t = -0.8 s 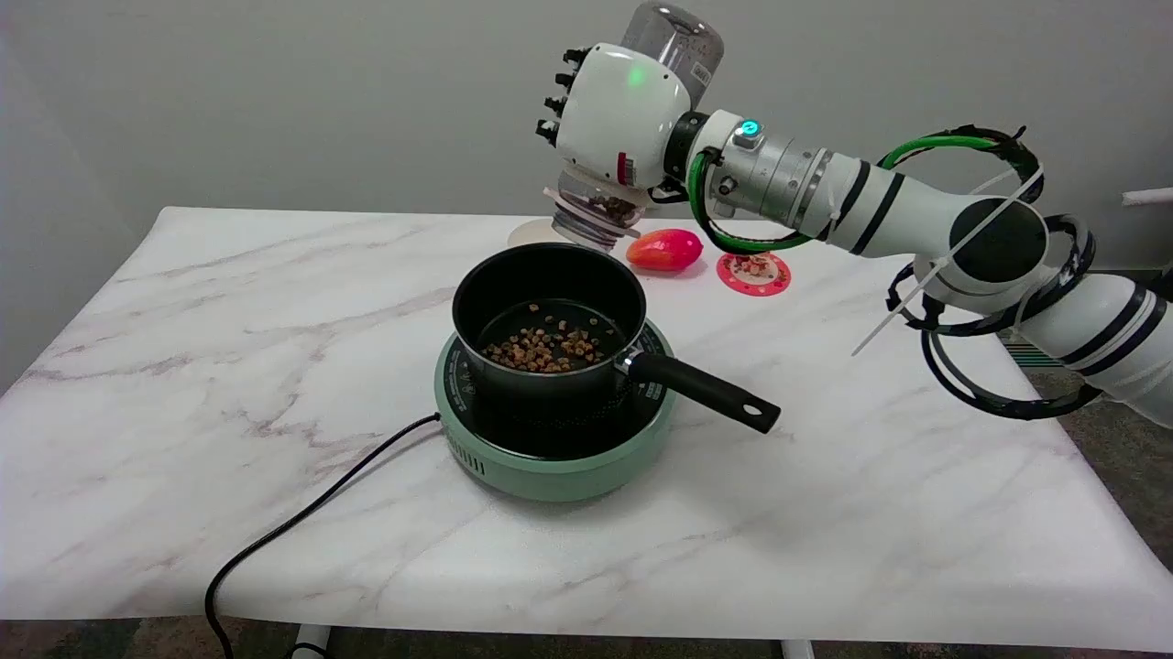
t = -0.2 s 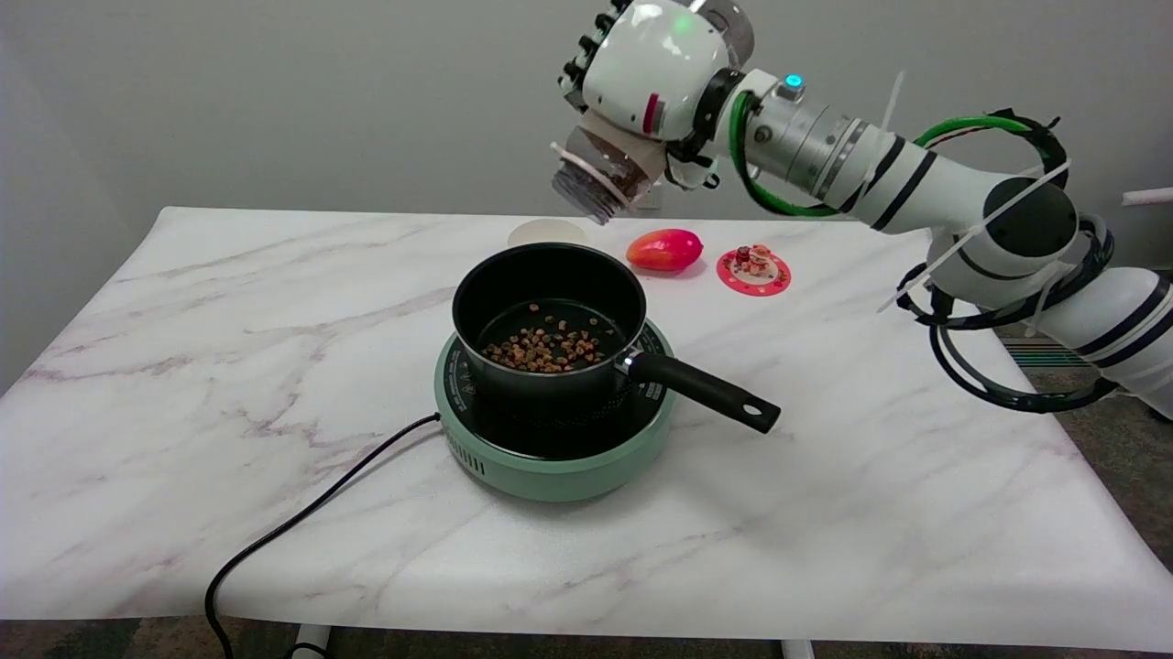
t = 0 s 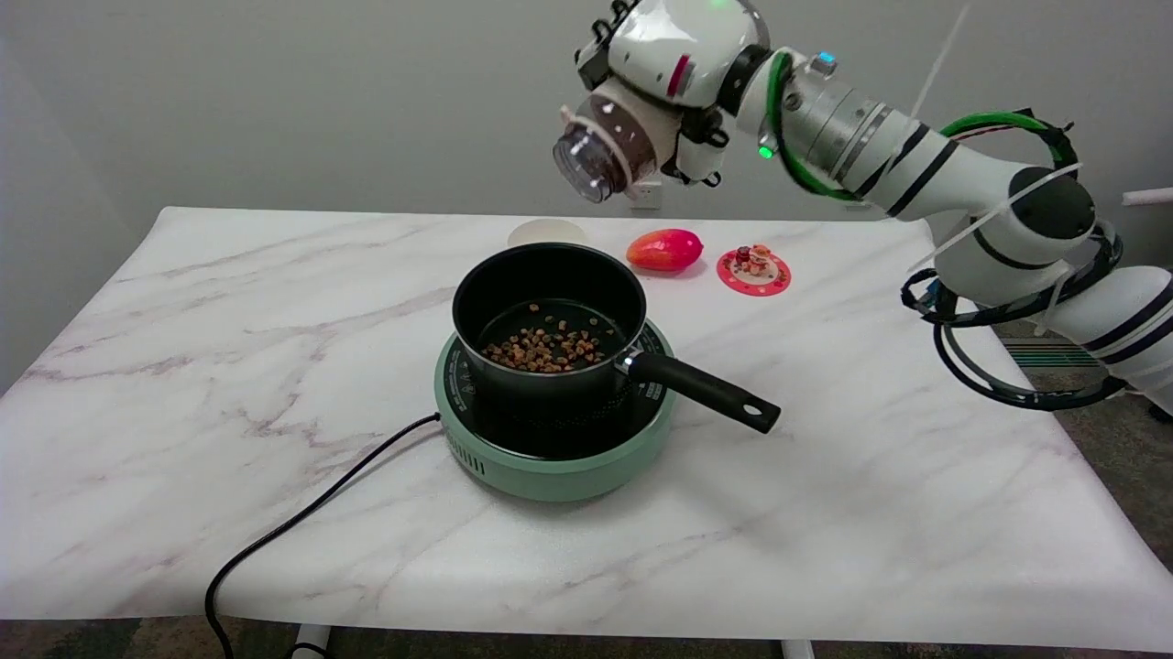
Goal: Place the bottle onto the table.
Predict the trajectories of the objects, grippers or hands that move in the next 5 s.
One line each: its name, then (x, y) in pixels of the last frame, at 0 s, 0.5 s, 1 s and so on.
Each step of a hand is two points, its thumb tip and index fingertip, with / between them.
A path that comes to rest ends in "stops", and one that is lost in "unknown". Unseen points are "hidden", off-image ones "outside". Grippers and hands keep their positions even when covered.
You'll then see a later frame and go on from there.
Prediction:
clear bottle with beige band: (662, 95) (750, 99) (869, 150) (870, 182) (871, 214) (872, 245) (860, 264) (850, 282) stops
white five-fingered robot hand: (663, 168)/(596, 81) (722, 170)/(711, 73) (817, 198)/(832, 146) (820, 219)/(835, 170) (822, 240)/(838, 193) (825, 262)/(841, 216) (808, 284)/(828, 238) (799, 300)/(823, 251) (805, 300)/(825, 253) (823, 324)/(835, 237) (844, 342)/(854, 220)

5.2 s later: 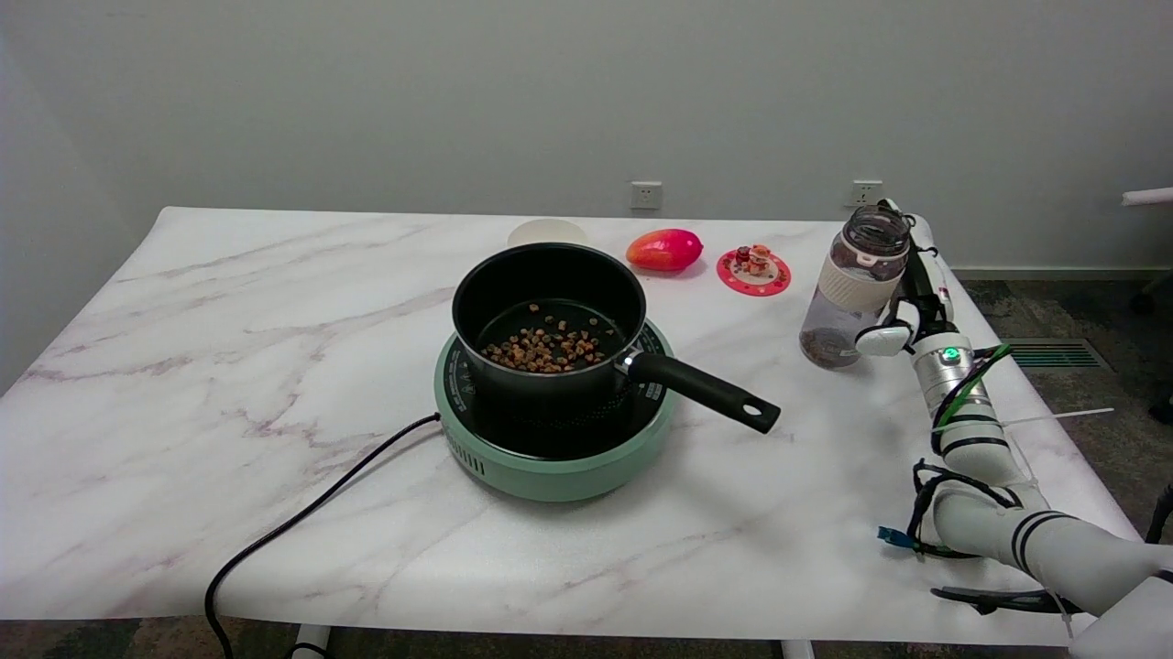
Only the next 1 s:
white five-fingered robot hand: (858, 342)/(874, 210) (889, 348)/(916, 212) (955, 364)/(1004, 225)

